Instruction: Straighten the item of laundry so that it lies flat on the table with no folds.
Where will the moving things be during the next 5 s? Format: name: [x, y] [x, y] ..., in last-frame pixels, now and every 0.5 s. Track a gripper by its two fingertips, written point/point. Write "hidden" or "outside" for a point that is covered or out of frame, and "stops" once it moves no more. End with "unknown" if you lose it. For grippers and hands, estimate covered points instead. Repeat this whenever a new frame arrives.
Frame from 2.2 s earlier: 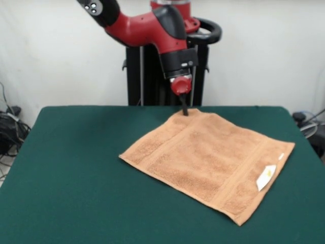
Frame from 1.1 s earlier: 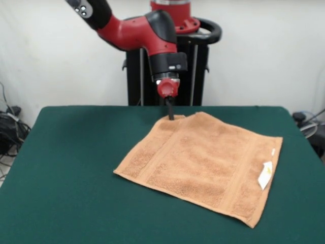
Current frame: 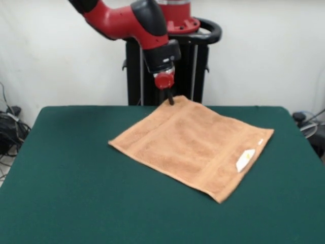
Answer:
orange towel: [193, 144] [191, 139] stops
gripper: [174, 99]/[174, 99] [173, 98]/[173, 92] [180, 102]/[178, 96] [189, 97]/[187, 91] [203, 80]/[200, 72] [211, 84]/[207, 76] [218, 107]/[214, 98] [230, 123]/[226, 112] [255, 134]/[250, 120] [252, 152]/[246, 137] [222, 164]/[217, 149]

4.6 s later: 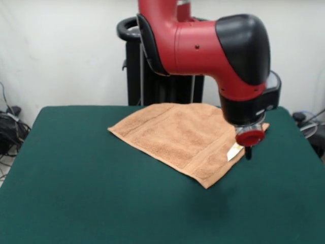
gripper: [250, 153]/[244, 139] [221, 164]/[216, 149] [206, 169]/[201, 154] [217, 176]/[212, 161] [227, 178]/[220, 164] [231, 181]/[224, 167] [231, 190]/[224, 176] [230, 194]/[223, 181] [226, 189]/[220, 176] [208, 182]/[204, 169] [204, 183]/[200, 171]

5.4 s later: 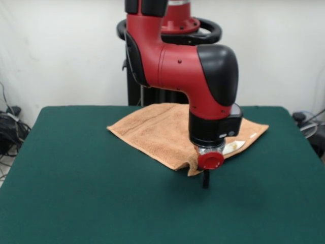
gripper: [206, 183]/[202, 171] [204, 175]/[204, 175] [204, 175]/[204, 175] [206, 175]/[206, 175] [221, 184]/[221, 184] [237, 202]/[237, 202] [244, 218]/[239, 199] [238, 218]/[233, 199] [203, 214]/[202, 197] [182, 194]/[184, 179] [175, 169]/[179, 156]

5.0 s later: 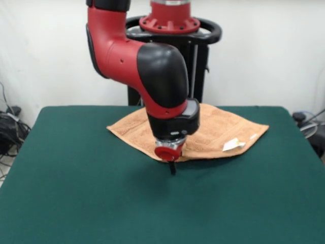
orange towel: [187, 133] [187, 133] [189, 138] [189, 138] [189, 138] [194, 139] stops
gripper: [176, 171]/[179, 158] [162, 160]/[167, 147] [159, 151]/[164, 138] [168, 143]/[172, 131] [180, 149]/[184, 138] [188, 150]/[191, 139] [196, 151]/[199, 140] [194, 148]/[198, 137] [196, 142]/[200, 129] [191, 150]/[194, 137] [183, 146]/[183, 146]

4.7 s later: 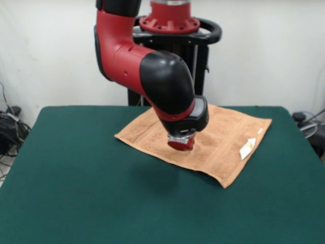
orange towel: [197, 139] [197, 139] [193, 139] [189, 139] [185, 139] [179, 139] stops
gripper: [191, 148]/[192, 141] [178, 146]/[178, 146] [163, 147]/[163, 147] [159, 147]/[159, 147] [145, 142]/[145, 142] [101, 146]/[101, 146] [41, 152]/[41, 152] outside outside outside outside

